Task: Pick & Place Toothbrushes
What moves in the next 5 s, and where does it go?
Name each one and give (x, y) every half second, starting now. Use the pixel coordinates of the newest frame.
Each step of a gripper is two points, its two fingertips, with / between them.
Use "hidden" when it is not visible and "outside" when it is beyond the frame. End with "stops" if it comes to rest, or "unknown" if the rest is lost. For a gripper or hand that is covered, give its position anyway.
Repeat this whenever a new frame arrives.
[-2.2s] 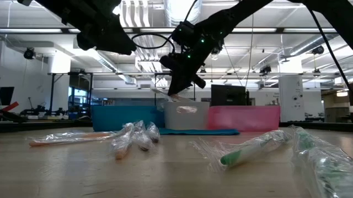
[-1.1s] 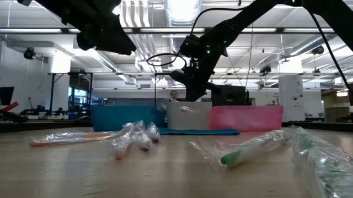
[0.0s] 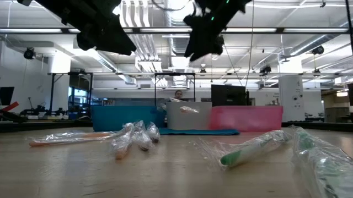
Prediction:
robot's right gripper: (185, 58)/(190, 62) (211, 30)/(212, 34) (238, 37)/(237, 39) (318, 47)/(317, 48) outside outside outside outside outside outside (339, 111)/(338, 111)

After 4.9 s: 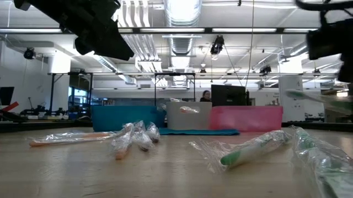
wrapped green toothbrush: (332, 102) (270, 79) (213, 40) (198, 22) (194, 11) (194, 10) (194, 10) (188, 11) (161, 10) (149, 30) (141, 61)
robot's left gripper: (128, 58)/(132, 54) (128, 59)/(132, 56) (151, 50)/(153, 47) (170, 27)/(169, 22) (179, 10)/(179, 4) (197, 10)/(199, 5) (198, 11)/(199, 10) (197, 13)/(197, 12) (165, 10)/(165, 10) (146, 39)/(147, 39) (138, 73)/(139, 72)
robot's right gripper: outside (258, 86)/(257, 86) (204, 31)/(204, 32) (191, 6)/(191, 6) outside outside outside outside (209, 11)/(209, 22) (209, 31)/(215, 37) (211, 38)/(217, 42)

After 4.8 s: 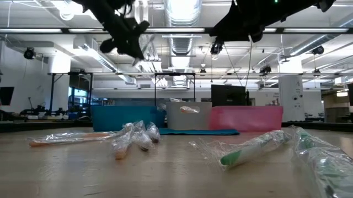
wrapped green toothbrush: (144, 50) (137, 78) (130, 106) hidden hidden hidden hidden hidden hidden hidden hidden
robot's left gripper: (140, 57)/(141, 57) (136, 91)/(138, 90) (126, 112)/(128, 112) (124, 123)/(126, 122) (120, 118)/(129, 117) (128, 92)/(136, 90) (133, 67)/(139, 64) (125, 60)/(130, 57) (115, 83)/(119, 81) (109, 99)/(112, 97) (98, 108)/(102, 104)
robot's right gripper: (210, 35)/(216, 40) (212, 40)/(217, 44) (212, 42)/(219, 46) (213, 43)/(219, 48) (213, 44)/(219, 48) (214, 45)/(219, 48) (214, 46)/(221, 50) (214, 46)/(220, 50) (213, 23)/(216, 30) stops

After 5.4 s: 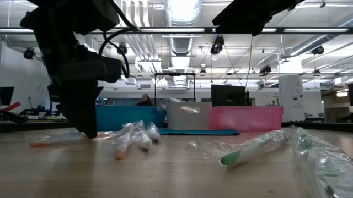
wrapped orange toothbrush: (74, 138) (86, 119) (98, 100) (120, 67) (158, 15) (172, 15) (190, 16) (189, 16) (189, 16) (183, 14) (188, 13)
wrapped black toothbrush: (153, 133) (156, 133) (160, 133) stops
wrapped black toothbrush: (142, 136) (144, 138) (146, 140) stops
robot's left gripper: (89, 136)/(92, 135) (87, 139)/(90, 140) (84, 122)/(84, 122) (124, 68)/(125, 68) (164, 9)/(164, 8) (172, 9)/(172, 8) (192, 7)/(192, 6) (191, 7)/(191, 6) (190, 8)/(190, 7) (186, 5)/(186, 4) (197, 2)/(197, 1)
robot's right gripper: (214, 25)/(216, 32) (213, 24)/(216, 33) (214, 26)/(216, 33) (214, 25)/(216, 32) (214, 26)/(215, 32) (203, 12)/(205, 18) (194, 4)/(196, 10) outside/(196, 9) outside outside/(199, 9) outside

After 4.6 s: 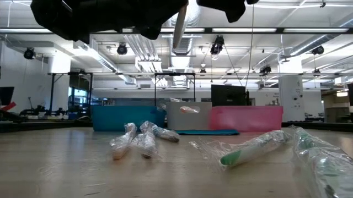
wrapped orange toothbrush: (182, 14) (189, 13) (194, 12) (194, 15) (192, 33) (187, 55) (179, 79) (181, 88) (188, 96) (189, 103) (186, 108)
robot's left gripper: (185, 3)/(185, 2) (198, 3)/(198, 2) outside (195, 6)/(194, 1) (168, 37)/(171, 36) (142, 33)/(144, 29) (139, 34)/(140, 29) (139, 35)/(140, 30) stops
robot's right gripper: outside/(198, 5) outside outside outside (192, 31)/(192, 31) (184, 56)/(184, 57) (175, 81)/(176, 81) (182, 93)/(182, 93) (188, 101)/(189, 101) (185, 101)/(189, 103) (184, 86)/(190, 91)

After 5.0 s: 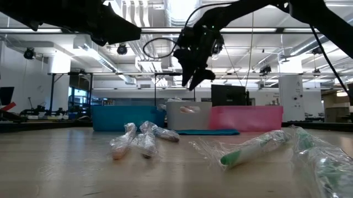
wrapped black toothbrush: (162, 133) (162, 133) (162, 133) (162, 133) (162, 133) (162, 133) (162, 133) (160, 132) (157, 126) (166, 100) (197, 66)
robot's left gripper: (139, 37)/(140, 32) (139, 37)/(140, 32) (138, 37)/(139, 32) (137, 32)/(136, 26) stops
robot's right gripper: (184, 86)/(190, 91) (179, 62)/(183, 66) (179, 53)/(181, 56) (172, 73)/(176, 74) (166, 106)/(176, 107) (159, 111)/(170, 115) (159, 136)/(170, 136) (165, 138)/(169, 138) (167, 135)/(168, 135) (170, 105)/(171, 105) (205, 66)/(206, 66)

